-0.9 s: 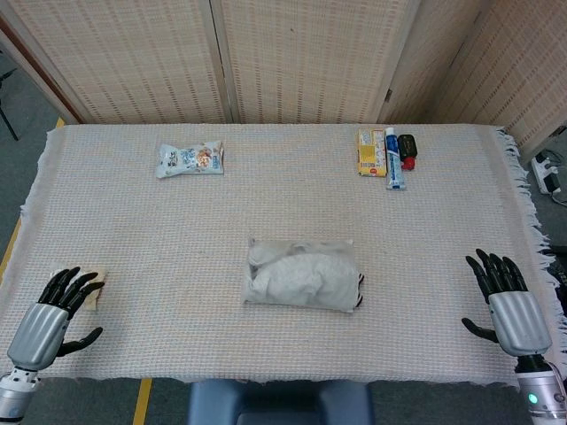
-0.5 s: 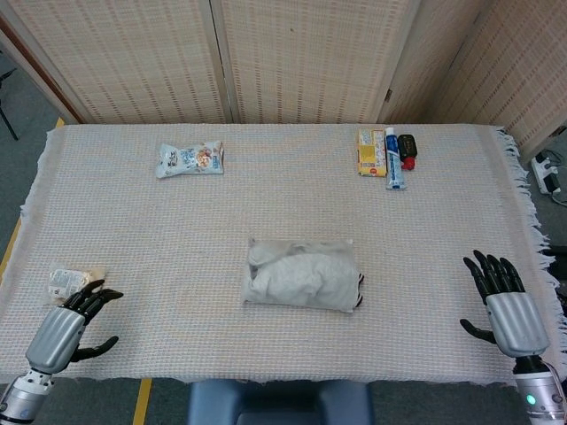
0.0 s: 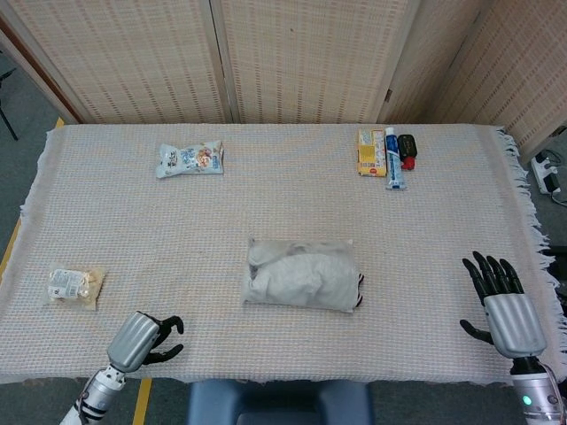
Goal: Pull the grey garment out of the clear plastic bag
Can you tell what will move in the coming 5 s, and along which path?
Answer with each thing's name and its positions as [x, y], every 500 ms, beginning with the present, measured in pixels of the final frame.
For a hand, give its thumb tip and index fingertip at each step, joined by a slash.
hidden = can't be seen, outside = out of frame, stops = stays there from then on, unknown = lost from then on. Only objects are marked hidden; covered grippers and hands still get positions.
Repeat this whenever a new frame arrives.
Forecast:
left robot hand: [183, 346]/[182, 333] [219, 321]/[229, 299] [237, 313]/[243, 295] [242, 306]/[246, 291] [250, 305]/[253, 292] [247, 300]/[249, 294] [247, 298]/[248, 294] [248, 300]/[249, 295] [247, 300]/[248, 296] [244, 299]/[245, 294] [242, 296]/[242, 292]
right robot hand: [461, 321]/[463, 259] [463, 319]/[466, 257] [463, 319]/[465, 257] [460, 324]/[461, 261] [461, 324]/[463, 261] [459, 327]/[458, 263] [432, 320]/[427, 273] [396, 301]/[392, 276] [371, 285]/[370, 268] [358, 286]/[356, 271] [352, 295]/[350, 270]

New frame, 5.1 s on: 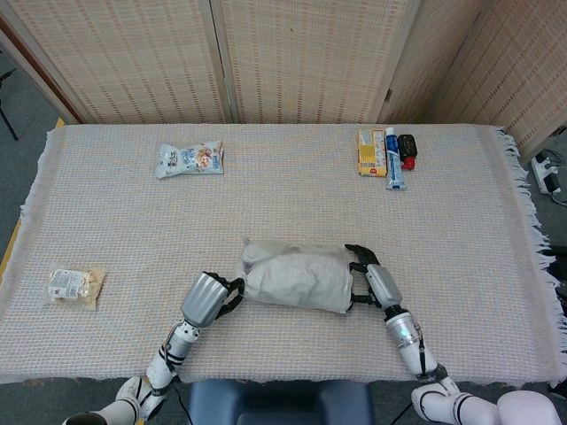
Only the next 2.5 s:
clear plastic bag: [296, 275] [291, 275] [256, 272] [239, 269] [248, 270] [251, 270]
grey garment: [298, 277] [301, 278] [345, 281] [373, 284] stops
left robot hand: [241, 296]/[242, 291] [233, 290]/[234, 286] [196, 277]/[197, 272] [180, 278]/[181, 273] [196, 295]/[191, 258] [134, 310]/[119, 263]
right robot hand: [351, 297]/[349, 269] [366, 280]/[367, 272] [430, 269]/[430, 263] [465, 267]/[463, 259] [473, 291]/[479, 239] [480, 310]/[490, 246]

